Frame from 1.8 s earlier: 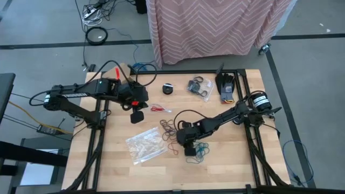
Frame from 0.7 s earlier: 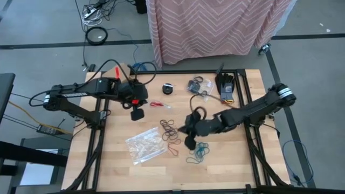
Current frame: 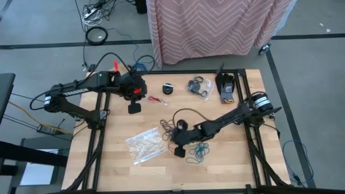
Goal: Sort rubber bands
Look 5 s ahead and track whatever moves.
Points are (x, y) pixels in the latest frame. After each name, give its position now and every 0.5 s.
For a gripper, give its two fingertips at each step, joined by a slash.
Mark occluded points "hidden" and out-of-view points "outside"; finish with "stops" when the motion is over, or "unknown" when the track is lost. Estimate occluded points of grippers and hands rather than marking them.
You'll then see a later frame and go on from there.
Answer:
red rubber band: (174, 147) (174, 147) (174, 147) (173, 147) (170, 144) (172, 126) (173, 108) (176, 103) (176, 103) (173, 101) (171, 102)
clear zip bag with red bands: (156, 100) (155, 104) (155, 104) (154, 103) (155, 100) (161, 103) (167, 105) (172, 107) (175, 107) stops
robot's left gripper: (145, 97)/(145, 97) (144, 100)/(144, 100) (144, 100)/(144, 100) (143, 99)/(143, 99) (143, 96)/(143, 96) (149, 96)/(149, 96) (158, 102)/(158, 102) (164, 103)/(164, 103) (168, 103)/(168, 103) stops
robot's right gripper: (170, 141)/(170, 141) (169, 147)/(170, 141) (170, 145)/(170, 139) (171, 145)/(171, 141) (169, 141)/(169, 141) (172, 115)/(172, 115) (178, 95)/(178, 95) (179, 97)/(179, 97) (179, 98)/(179, 98) (176, 96)/(176, 96) (174, 97)/(174, 97)

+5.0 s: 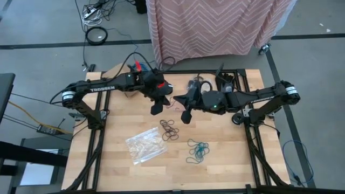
red rubber band: (171, 102) (176, 99) (175, 100) (175, 101) (177, 102) (179, 104) (180, 107) (181, 109) (175, 108) (175, 98) (175, 94)
clear zip bag with red bands: (177, 106) (177, 107) (176, 108) (177, 108) (177, 109) (178, 108) (181, 107) (181, 107) (175, 107) (176, 98) (176, 94)
robot's left gripper: (169, 105)/(169, 105) (169, 105)/(169, 105) (168, 105)/(168, 105) (168, 107)/(168, 107) (168, 107)/(168, 107) (171, 105)/(171, 105) (172, 103)/(172, 103) (172, 103)/(172, 103) (166, 103)/(166, 103) (165, 96)/(165, 96) (164, 90)/(164, 90)
robot's right gripper: (174, 97)/(174, 97) (176, 94)/(176, 94) (175, 93)/(175, 93) (175, 92)/(175, 92) (176, 95)/(176, 95) (178, 97)/(178, 97) (180, 102)/(180, 102) (181, 106)/(182, 104) (184, 105)/(185, 100) (184, 111)/(185, 106) (190, 105)/(191, 101)

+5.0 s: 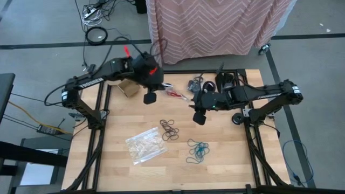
red rubber band: (175, 94) (189, 89) (195, 101) (194, 102) (195, 103) (194, 102) (194, 100) (193, 99) stops
clear zip bag with red bands: (176, 94) (188, 87) (191, 95) (190, 97) (190, 98) (189, 97) (189, 96) (190, 95) stops
robot's left gripper: (164, 90)/(164, 90) (172, 85)/(172, 85) (177, 98)/(177, 98) (177, 99)/(177, 99) (177, 97)/(177, 97) (178, 94)/(178, 94) (178, 94)/(178, 94) (178, 94)/(178, 94) (178, 94)/(178, 94) (181, 89)/(181, 92) (181, 91)/(181, 92)
robot's right gripper: (190, 105)/(191, 101) (203, 97)/(205, 93) (206, 99)/(208, 95) (204, 98)/(205, 94) (203, 100)/(203, 96) (203, 102)/(203, 97) (200, 97)/(201, 93) (200, 95)/(201, 94) (204, 93)/(204, 93) (202, 95)/(202, 95) (202, 95)/(202, 94)

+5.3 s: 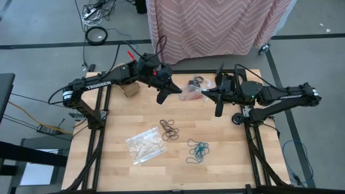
red rubber band: (193, 97) (199, 102) (205, 107) (198, 107) (196, 110) (196, 108) (195, 110) (194, 111) (197, 110) stops
clear zip bag with red bands: (191, 93) (195, 96) (199, 98) (196, 100) (195, 102) (195, 101) (194, 102) (194, 103) stops
robot's left gripper: (181, 92)/(181, 92) (182, 90)/(182, 93) (184, 86)/(183, 93) (192, 91)/(191, 98) (194, 92)/(193, 99) (194, 94)/(194, 97) (195, 94)/(194, 96) (195, 94)/(195, 95) (194, 96)/(193, 96) (192, 98)/(192, 98) (192, 99)/(192, 99)
robot's right gripper: (202, 92)/(202, 91) (202, 92)/(202, 92) (201, 94)/(201, 94) (198, 95)/(198, 95) (195, 97)/(195, 97) (195, 96)/(195, 96) (195, 96)/(195, 96) (194, 96)/(194, 96) (196, 95)/(196, 95) (196, 94)/(196, 94) (196, 99)/(196, 95)

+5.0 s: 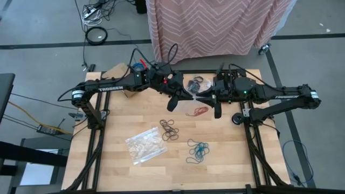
red rubber band: (198, 112) (198, 112) (199, 110) (204, 109) (206, 108) (204, 110) (203, 112) (204, 112) (203, 113) (202, 112) (201, 111)

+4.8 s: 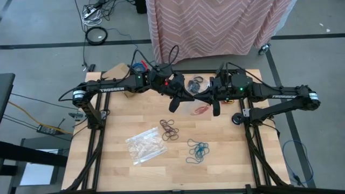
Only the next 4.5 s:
red rubber band: (201, 110) (201, 112) (201, 113) (201, 115) (200, 117) (200, 117) (199, 117) (201, 116) (202, 115) (206, 117)
clear zip bag with red bands: (195, 105) (195, 106) (194, 108) (193, 109) (193, 110) (192, 111) (192, 111) (193, 110) (195, 110) (202, 111)
robot's right gripper: (194, 97)/(194, 97) (195, 95)/(195, 95) (197, 97)/(197, 96) (196, 105)/(195, 101) (194, 101)/(194, 101) (194, 100)/(194, 100) (195, 103)/(194, 99) (195, 101)/(195, 101) stops

